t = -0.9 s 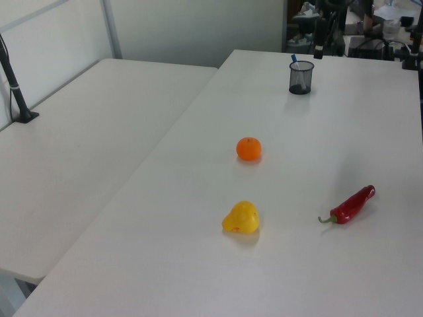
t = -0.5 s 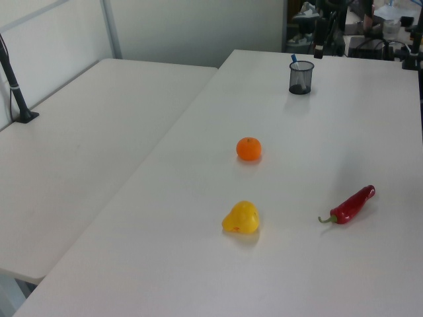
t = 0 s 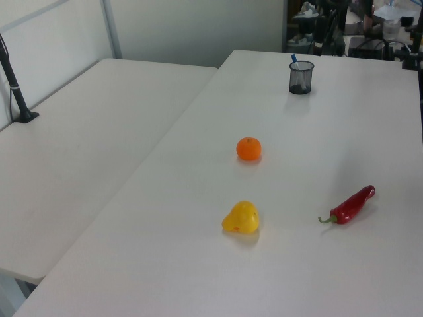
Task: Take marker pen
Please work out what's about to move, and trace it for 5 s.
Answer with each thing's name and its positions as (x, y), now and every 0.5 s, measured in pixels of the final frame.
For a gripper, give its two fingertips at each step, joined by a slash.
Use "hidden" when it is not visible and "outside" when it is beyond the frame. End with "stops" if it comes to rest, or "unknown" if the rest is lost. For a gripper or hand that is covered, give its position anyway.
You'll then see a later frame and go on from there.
blue and white marker pen: (299, 73) (299, 73) (299, 73) (299, 73) (299, 73) (299, 73) (299, 73) (301, 73) (301, 69) (304, 37) (307, 16)
gripper: (325, 44)/(316, 54) (318, 25)/(305, 34) (314, 30)/(299, 39) (315, 37)/(299, 46) (311, 48)/(294, 57) (307, 55)/(292, 63) (302, 58)/(294, 62) (299, 59)/(296, 61) (298, 57)/(295, 58) (300, 24)/(297, 25) outside

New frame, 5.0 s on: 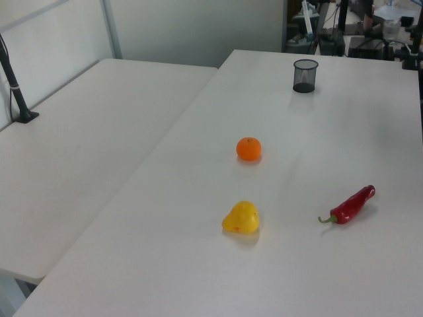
blue and white marker pen: (307, 16) (317, 23) (327, 58) (321, 101) (310, 137) (303, 156) (299, 166) (298, 169) stops
gripper: outside (308, 6)/(305, 7) (311, 47)/(309, 48) (309, 93)/(307, 95) (294, 131)/(293, 133) (287, 147)/(286, 149) (288, 147)/(283, 154) (290, 140)/(282, 154) (286, 127)/(278, 140) (316, 77)/(307, 87) (348, 42)/(338, 51)

